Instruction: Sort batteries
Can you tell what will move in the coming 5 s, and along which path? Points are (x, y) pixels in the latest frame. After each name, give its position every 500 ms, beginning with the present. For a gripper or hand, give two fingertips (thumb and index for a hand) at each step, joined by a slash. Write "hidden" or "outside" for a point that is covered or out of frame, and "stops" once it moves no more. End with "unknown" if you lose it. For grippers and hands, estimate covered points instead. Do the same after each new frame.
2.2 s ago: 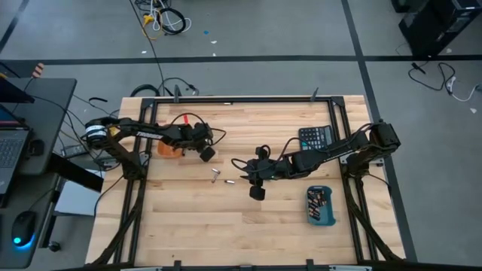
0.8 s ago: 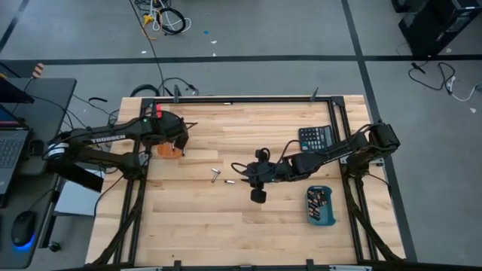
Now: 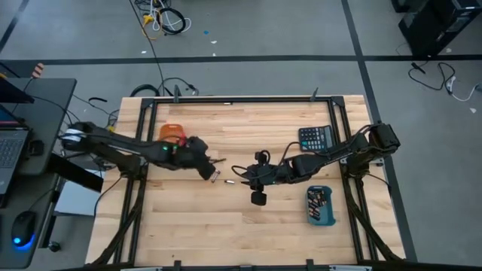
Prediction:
robot's left gripper: (206, 152)/(210, 156) (189, 149)/(194, 152) (179, 145)/(185, 148) (189, 144)/(192, 145) (190, 148)/(190, 148) (185, 147)/(185, 147) (185, 146)/(186, 147) (183, 147)/(188, 149) (183, 150)/(188, 153) (189, 153)/(190, 154) (192, 154)/(192, 155)

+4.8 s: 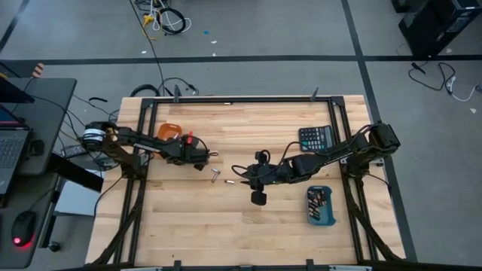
robot's left gripper: (190, 154)/(191, 154) (198, 153)/(199, 153) (172, 131)/(172, 131) (193, 141)/(193, 141) (212, 167)/(212, 168) (212, 167)/(213, 173) (215, 165)/(215, 171) (215, 168)/(214, 174) (216, 168)/(216, 174) (215, 168)/(215, 171) (215, 167)/(215, 168)

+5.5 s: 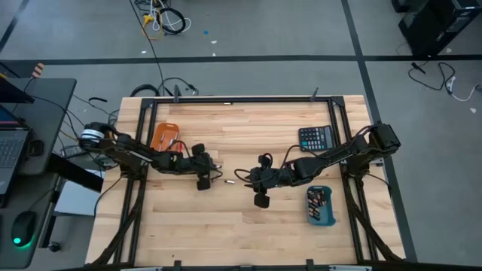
silver battery: (218, 166) hidden hidden hidden hidden (167, 151) stops
slim gray battery: (215, 178) (215, 178) (215, 178) (215, 178) (215, 178) (215, 178) (215, 178) (215, 178) (217, 178) (235, 160) (262, 129)
robot's left gripper: (216, 166)/(216, 166) (215, 156)/(215, 156) (171, 142)/(172, 142) (168, 142)/(171, 144) (199, 153)/(201, 156) (214, 183)/(215, 188) (213, 180)/(215, 185) (213, 178)/(217, 186) (214, 180)/(215, 181) (213, 176)/(213, 176) (205, 163)/(205, 163)

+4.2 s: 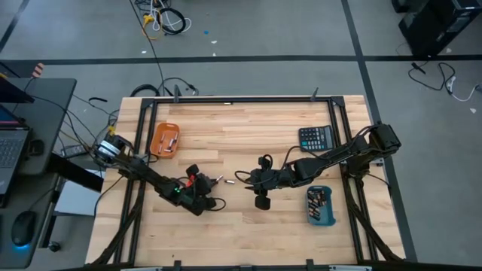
slim gray battery: (218, 178) (246, 148) (270, 119) (281, 104) hidden hidden hidden hidden hidden hidden hidden
robot's left gripper: (215, 180)/(215, 181) (207, 167)/(207, 167) (205, 163)/(205, 163) (205, 159)/(205, 159) (204, 137)/(204, 137) (200, 122)/(200, 122) (196, 115)/(196, 115) stops
robot's right gripper: (245, 188)/(246, 182) (245, 188)/(246, 182) (246, 176)/(248, 171) (258, 148)/(259, 146) (277, 105)/(277, 105) (282, 103)/(282, 103) (282, 107)/(282, 107) (282, 102)/(283, 102) (281, 109)/(282, 109) (282, 100)/(282, 100) (277, 108)/(277, 108)

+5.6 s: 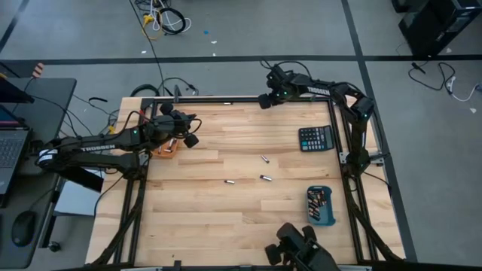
slim gray battery: hidden (273, 104) hidden hidden hidden hidden hidden (188, 166) (169, 172) hidden hidden
human hand: (290, 264)/(300, 260) (282, 257)/(295, 251) (296, 250)/(300, 239) (296, 246)/(302, 236) (296, 242)/(303, 232) (295, 248)/(301, 239) (294, 254)/(300, 245) outside outside outside outside
robot's left gripper: (195, 115)/(195, 115) (195, 115)/(195, 115) (195, 114)/(195, 114) (195, 115)/(195, 115) (195, 115)/(195, 115) (195, 115)/(195, 115) (198, 117)/(198, 117) (211, 135)/(211, 135) (195, 153)/(195, 153) (189, 170)/(189, 170) (165, 182)/(165, 182)
robot's right gripper: (271, 103)/(271, 103) (262, 93)/(263, 93) (270, 104)/(270, 103) (272, 104)/(272, 101) (273, 107)/(273, 103) (274, 111)/(274, 109) (273, 114)/(273, 114) (241, 123)/(241, 123) (231, 145)/(231, 145) (236, 156)/(236, 156) (236, 166)/(236, 166)

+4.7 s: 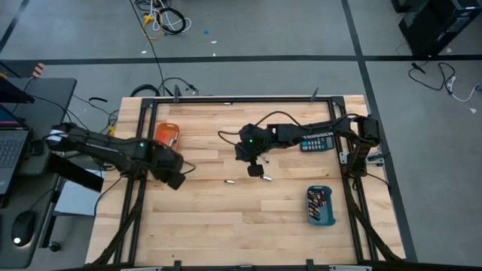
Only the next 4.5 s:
robot's left gripper: (171, 180)/(171, 180) (162, 179)/(163, 180) (157, 174)/(162, 178) (160, 175)/(163, 180) (162, 178)/(164, 180) (173, 177)/(174, 177) (157, 175)/(158, 175) (151, 177)/(156, 178) (154, 175)/(159, 175) (157, 176)/(162, 175)
robot's right gripper: (236, 160)/(236, 160) (236, 170)/(236, 170) (235, 176)/(235, 176) (235, 180)/(235, 180) (235, 180)/(235, 180) (235, 180)/(235, 180) (235, 180)/(235, 180) (238, 181)/(238, 181) (242, 182)/(242, 182) (243, 183)/(243, 183)

